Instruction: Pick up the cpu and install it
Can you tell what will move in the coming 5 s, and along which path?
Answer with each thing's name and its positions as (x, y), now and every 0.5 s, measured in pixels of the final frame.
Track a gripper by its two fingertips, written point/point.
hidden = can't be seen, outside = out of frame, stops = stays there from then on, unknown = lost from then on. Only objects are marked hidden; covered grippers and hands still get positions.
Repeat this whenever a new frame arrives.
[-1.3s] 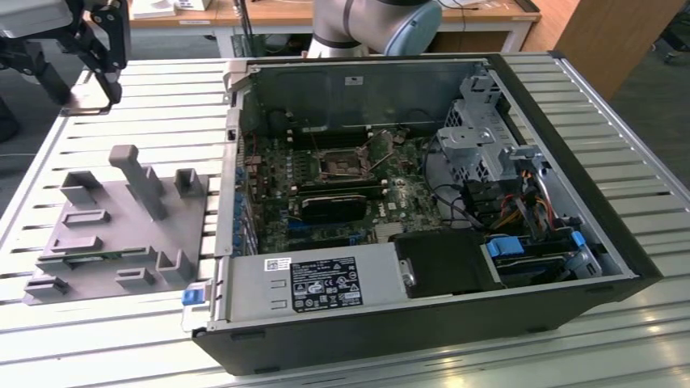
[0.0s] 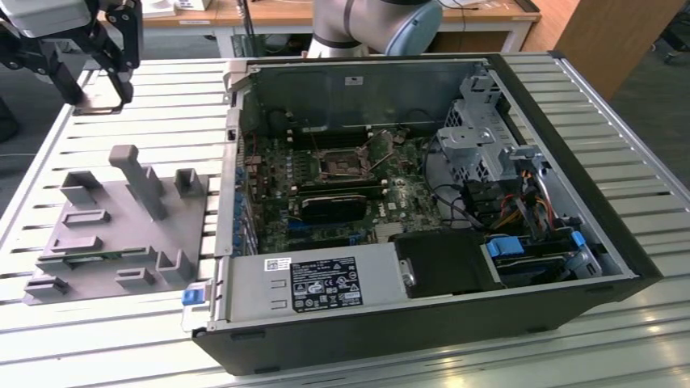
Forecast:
square metal CPU: (100, 99) (103, 99) (107, 99) (110, 99) (113, 99) (116, 99) (119, 99) (122, 99) (124, 99) stops
gripper: (135, 120)/(92, 122) (138, 120)/(95, 122) (141, 120)/(98, 122) (144, 119)/(101, 121) (147, 119)/(104, 121) (150, 119)/(107, 121) (153, 119)/(110, 121) (156, 119)/(113, 120) (158, 118)/(115, 120) stops

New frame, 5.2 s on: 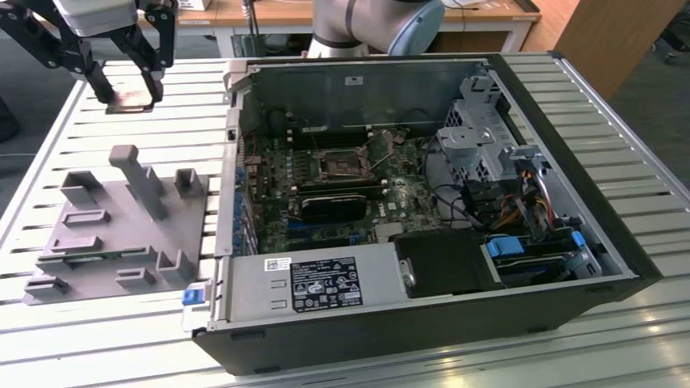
square metal CPU: (130, 98) (134, 98) (138, 98) (141, 98) (144, 98) (147, 98) (149, 97) (152, 97) (156, 97) (160, 97) (165, 96)
gripper: (164, 118)/(122, 120) (168, 118)/(125, 120) (170, 118)/(128, 119) (173, 117)/(130, 119) (175, 117)/(133, 119) (177, 117)/(135, 119) (179, 117)/(137, 119) (183, 117)/(141, 119) (187, 116)/(145, 118) (191, 116)/(150, 118) (196, 116)/(154, 117)

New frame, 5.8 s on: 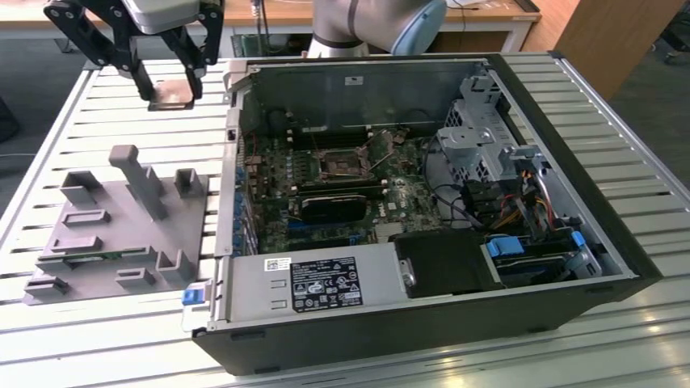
square metal CPU: (172, 95) (178, 93) (184, 92) (192, 92) (199, 90) (207, 89) (216, 87) (224, 86) (231, 86) (238, 85) (242, 85)
gripper: (202, 114)/(161, 116) (207, 113)/(166, 115) (214, 112)/(173, 113) (220, 110)/(179, 112) (226, 109)/(186, 110) (234, 107)/(195, 108) (243, 105)/(204, 107) (251, 104)/(212, 106) (257, 103)/(219, 105) (261, 103)/(223, 104) (265, 102)/(227, 104)

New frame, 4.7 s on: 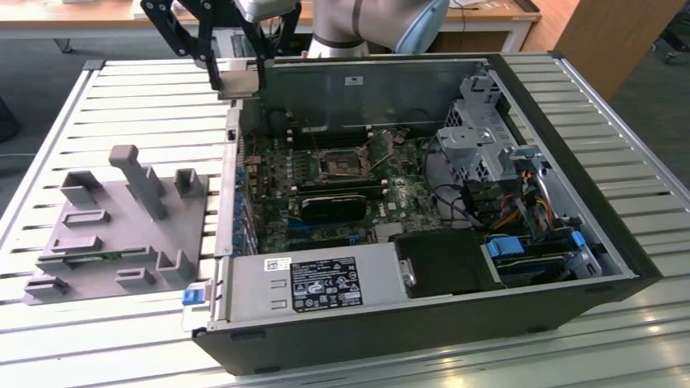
square metal CPU: (239, 85) (243, 85) (247, 85) (251, 84) (255, 84) (260, 83) (264, 83) (268, 81) (272, 80) (276, 79) (281, 77)
gripper: (263, 103)/(224, 104) (267, 102)/(229, 104) (271, 102)/(233, 104) (274, 102)/(236, 103) (278, 101)/(240, 103) (282, 101)/(244, 102) (285, 100)/(248, 102) (289, 100)/(251, 101) (293, 98)/(255, 100) (298, 95)/(261, 97) (302, 94)/(265, 95)

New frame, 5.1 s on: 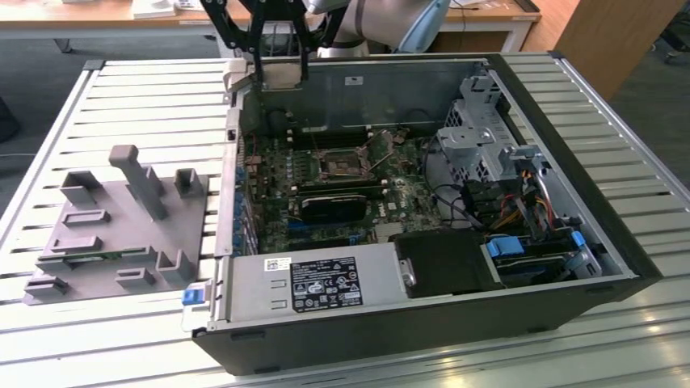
square metal CPU: (281, 77) (288, 75) (295, 73) (303, 72) (316, 71) (329, 68) (339, 66) (347, 65) (355, 64) stops
gripper: (303, 93)/(266, 95) (307, 91)/(271, 92) (314, 88)/(278, 90) (323, 87)/(288, 88) (335, 86)/(300, 87) (343, 83)/(309, 84) (354, 80)/(320, 81) (362, 79)/(329, 80) (370, 78)/(337, 79) stops

